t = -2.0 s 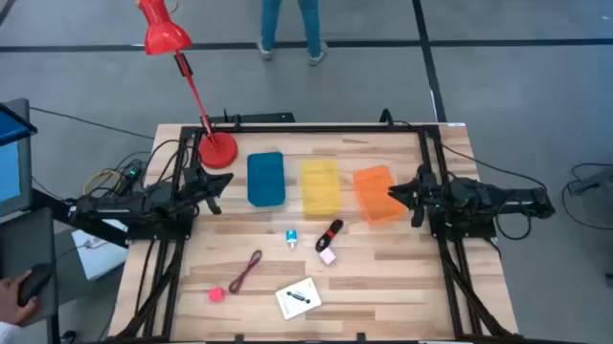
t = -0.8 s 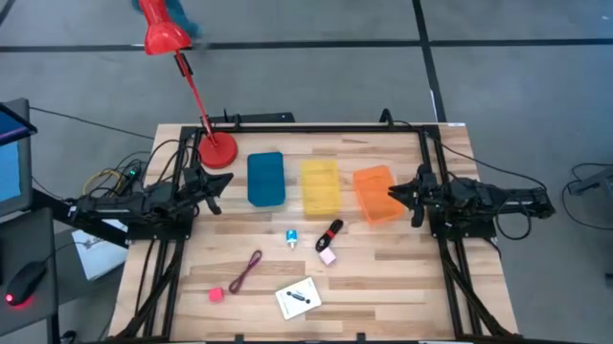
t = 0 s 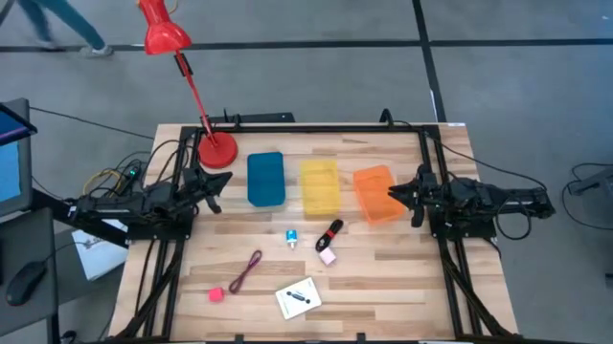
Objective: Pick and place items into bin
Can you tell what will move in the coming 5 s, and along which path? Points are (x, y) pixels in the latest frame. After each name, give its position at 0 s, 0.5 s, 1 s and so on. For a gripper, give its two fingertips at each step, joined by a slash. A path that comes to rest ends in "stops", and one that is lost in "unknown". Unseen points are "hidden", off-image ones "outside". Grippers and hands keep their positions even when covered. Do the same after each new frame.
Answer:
purple coiled cable: (245, 271) (245, 271) (245, 271) (245, 271) (245, 271) (245, 271) (245, 271) (245, 271) (256, 258) hidden (265, 164)
robot's left gripper: (232, 171)/(232, 171) (221, 157)/(221, 157) (233, 192)/(232, 197) (240, 182)/(241, 195) (245, 218)/(245, 228) (242, 242)/(244, 251) (248, 260)/(251, 268) (247, 260)/(252, 268) (250, 257)/(250, 258) (266, 204)/(266, 204) (272, 164)/(272, 164)
robot's right gripper: (388, 193)/(388, 189) (388, 193)/(388, 189) (388, 193)/(388, 189) (388, 193)/(388, 189) (400, 175)/(400, 170) (395, 178)/(396, 174) (392, 181)/(392, 178) stops

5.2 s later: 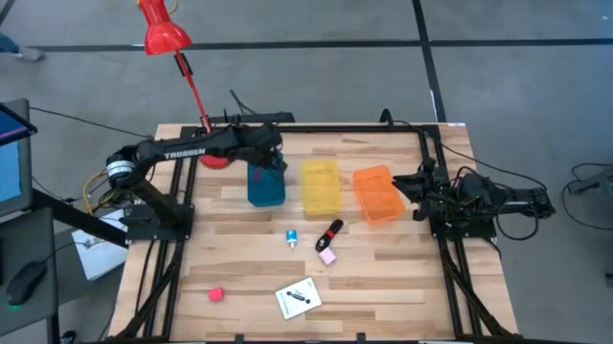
purple coiled cable: (265, 164) (269, 182) stops
robot's left gripper: (272, 161)/(272, 161) (275, 179)/(276, 179) (273, 182)/(274, 184) (269, 180)/(274, 185) (263, 162)/(267, 169) (245, 136)/(251, 144) (235, 171)/(240, 179) (240, 188)/(244, 195) stops
robot's right gripper: (392, 182)/(392, 178) (392, 182)/(392, 178) (392, 182)/(392, 178) (392, 182)/(392, 178) (396, 182)/(396, 178) (380, 193)/(380, 188) (335, 223)/(333, 218) (322, 235)/(320, 230) (327, 248)/(322, 237) (334, 236)/(325, 225) (333, 239)/(324, 228)

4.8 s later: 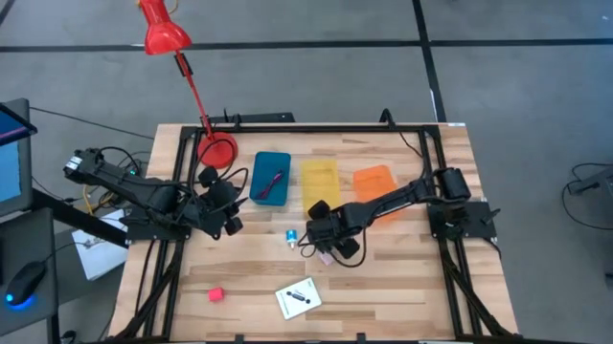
robot's left gripper: (244, 189)/(247, 197) (244, 190)/(248, 198) (244, 190)/(248, 198) (244, 190)/(248, 197) (225, 170)/(230, 177) (215, 161)/(221, 168) (216, 163)/(221, 170) (216, 163)/(221, 170) (218, 169)/(223, 176) (225, 182)/(230, 189) (244, 200)/(248, 208)
robot's right gripper: (332, 238)/(323, 227) (332, 237)/(326, 230) (327, 233)/(325, 228) (305, 210)/(303, 206) (276, 178)/(274, 173) (269, 182)/(266, 178) (272, 184)/(268, 179) (273, 191)/(266, 182) (272, 192)/(266, 184) (310, 248)/(305, 238) (316, 272)/(311, 257)

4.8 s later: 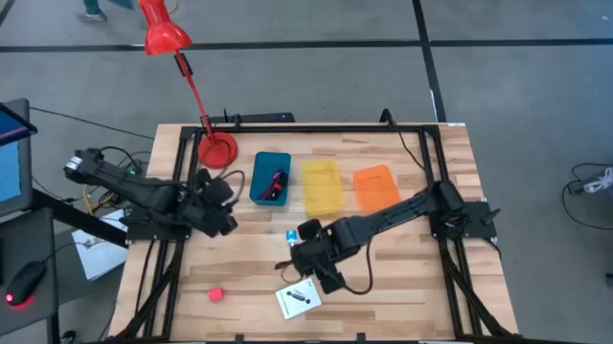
robot's left gripper: (234, 192)/(238, 200) (269, 217)/(272, 229) (281, 220)/(284, 236) (287, 228)/(289, 244) (282, 228)/(284, 244) (272, 226)/(276, 243) (256, 222)/(260, 240) (244, 237)/(248, 255) (239, 247)/(242, 266) stops
robot's right gripper: (314, 268)/(309, 256) (327, 268)/(323, 253) (325, 250)/(321, 236) (322, 256)/(320, 241) (314, 261)/(316, 246) (331, 262)/(335, 248) (359, 226)/(369, 219) (315, 251)/(322, 243) (323, 251)/(331, 243) (328, 253)/(336, 246) (324, 266)/(330, 258)

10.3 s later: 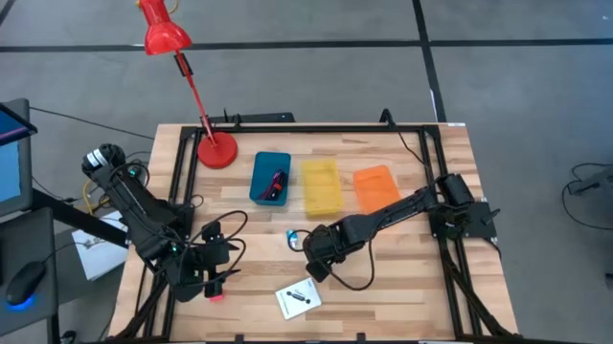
robot's right gripper: (322, 268)/(333, 256) (320, 267)/(330, 253) (318, 268)/(328, 255) (315, 269)/(325, 255) (323, 272)/(338, 262) (323, 275)/(340, 271) stops

